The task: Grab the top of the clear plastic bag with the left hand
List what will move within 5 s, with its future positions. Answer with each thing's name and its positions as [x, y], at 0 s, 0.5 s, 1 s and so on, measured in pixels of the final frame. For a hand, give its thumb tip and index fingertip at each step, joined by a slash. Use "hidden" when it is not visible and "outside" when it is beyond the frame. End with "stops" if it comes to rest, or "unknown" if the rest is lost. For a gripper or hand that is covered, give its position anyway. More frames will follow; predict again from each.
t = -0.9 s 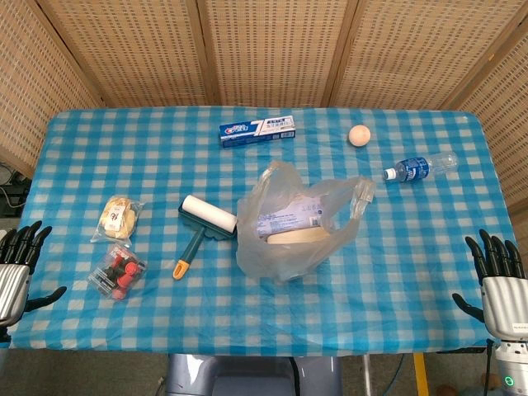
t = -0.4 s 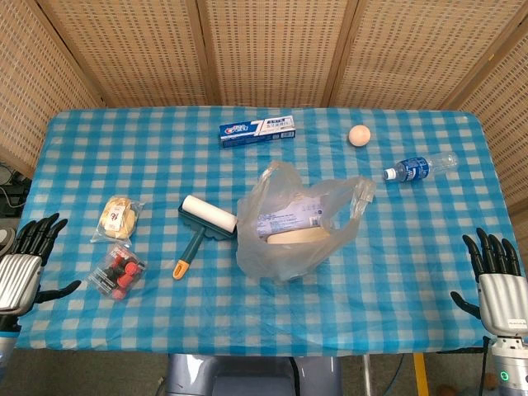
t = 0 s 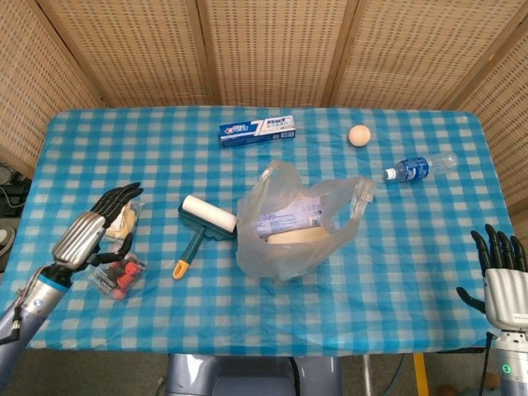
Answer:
clear plastic bag with contents: [295, 224] [295, 224] [295, 224] [296, 224] [297, 224] [300, 222] [300, 223] [304, 228] [300, 229] [301, 232] [305, 232]
left robot hand: [131, 234]/[143, 190] [188, 212]/[227, 176] [243, 229]/[265, 180] [273, 254]/[292, 179] [306, 253]/[314, 179] [336, 252]/[336, 186] [342, 259]/[342, 196] [360, 265]/[359, 201] [351, 269]/[352, 205] [348, 277]/[351, 213] [360, 276]/[362, 215]
right robot hand: [458, 289]/[473, 232] [467, 286]/[486, 229] [464, 286]/[481, 230] [464, 286]/[482, 229] [463, 286]/[481, 229] [462, 286]/[479, 229] [463, 286]/[478, 229] [462, 286]/[478, 229] stops

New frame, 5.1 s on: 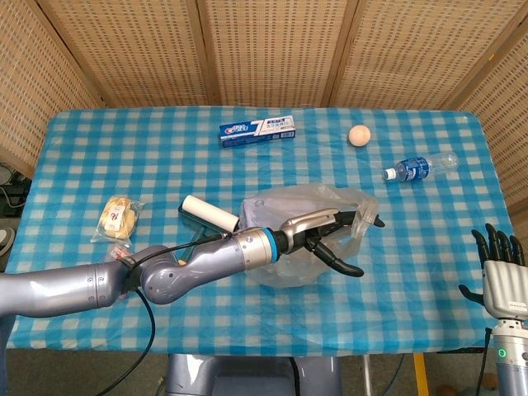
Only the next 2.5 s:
clear plastic bag with contents: [305, 232] [311, 233] [307, 230] [294, 227] [287, 221] [285, 216]
left robot hand: [363, 274]/[365, 215] [389, 262]/[385, 210] [390, 236]/[402, 211] [365, 204]/[356, 185] [338, 174]/[324, 164] [318, 156]/[310, 153]

